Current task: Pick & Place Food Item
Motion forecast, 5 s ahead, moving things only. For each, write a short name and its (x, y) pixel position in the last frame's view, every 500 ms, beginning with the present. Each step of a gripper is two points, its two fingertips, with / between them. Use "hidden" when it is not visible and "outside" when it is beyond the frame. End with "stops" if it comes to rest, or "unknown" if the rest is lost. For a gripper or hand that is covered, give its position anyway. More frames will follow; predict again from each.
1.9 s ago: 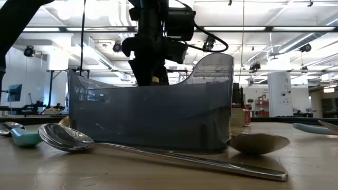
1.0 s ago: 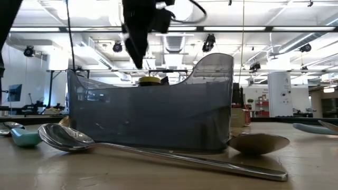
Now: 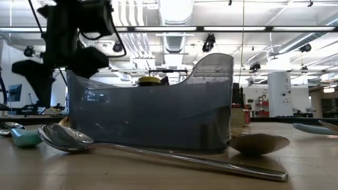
gold spoon with teal handle: (40, 132) (40, 132) (40, 132) (40, 132) (39, 133) (33, 130) (46, 117) (78, 75) (109, 32) (127, 6) hidden
robot's left gripper: (46, 108)/(76, 104) (52, 124)/(76, 119) (53, 133)/(72, 130) (50, 133)/(68, 131) (43, 133)/(52, 133) (48, 133)/(48, 133) (79, 111)/(79, 111) (112, 52)/(112, 52) (130, 14)/(130, 14) outside outside

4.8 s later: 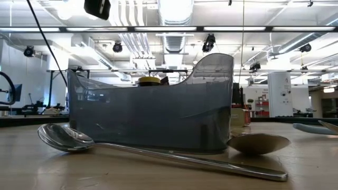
gold spoon with teal handle: hidden hidden (150, 12) (151, 29) (158, 59) (152, 89) (150, 109) (150, 115) (148, 118) (144, 120) (142, 120)
translucent gray bin: (151, 110) (151, 110) (151, 110) (151, 110) (149, 110) (141, 110) (132, 111) (131, 111) (130, 110) (125, 110) (122, 110)
robot's left gripper: outside outside (154, 9)/(154, 9) (144, 42)/(144, 42) (133, 79)/(133, 79) (127, 94)/(127, 94) (125, 115)/(125, 115) (126, 116)/(126, 116) (108, 113)/(112, 113) (110, 110)/(118, 110) (141, 41)/(147, 36)

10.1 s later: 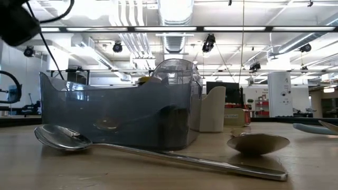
red and white snack packet: hidden hidden (22, 33) (65, 32) (108, 35) (136, 47) (161, 57) (176, 70) (178, 84) (174, 100) (168, 108)
robot's left gripper: outside outside outside outside (108, 5)/(108, 5) (137, 21)/(137, 21) (163, 32)/(163, 32) (174, 47)/(174, 47) (178, 62)/(178, 62) (171, 77)/(171, 77) (161, 86)/(161, 86)

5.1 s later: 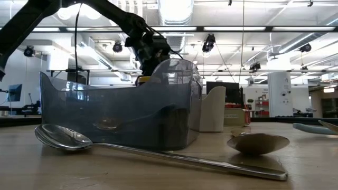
robot's left gripper: (162, 86)/(162, 86) (159, 87)/(159, 86) (156, 89)/(163, 79) (152, 57)/(159, 38) (131, 15)/outside (117, 16)/outside (128, 8)/outside (128, 9)/outside outside outside outside
robot's right gripper: outside outside outside outside outside outside outside outside/(278, 9) (314, 39)/(317, 52) (327, 82)/(328, 81) (337, 108)/(324, 99)

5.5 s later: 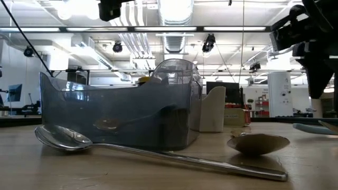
spoon with gray-blue handle: (323, 130) (323, 130) (323, 129) (323, 131) (317, 129) (295, 71) (262, 21) hidden hidden hidden hidden
robot's left gripper: outside outside outside outside outside outside (142, 15)/outside outside outside outside outside
robot's right gripper: outside/(318, 99) outside/(327, 114) outside/(332, 128) outside outside/(337, 140) (291, 79)/(291, 80) (230, 8)/(230, 9) outside outside outside outside

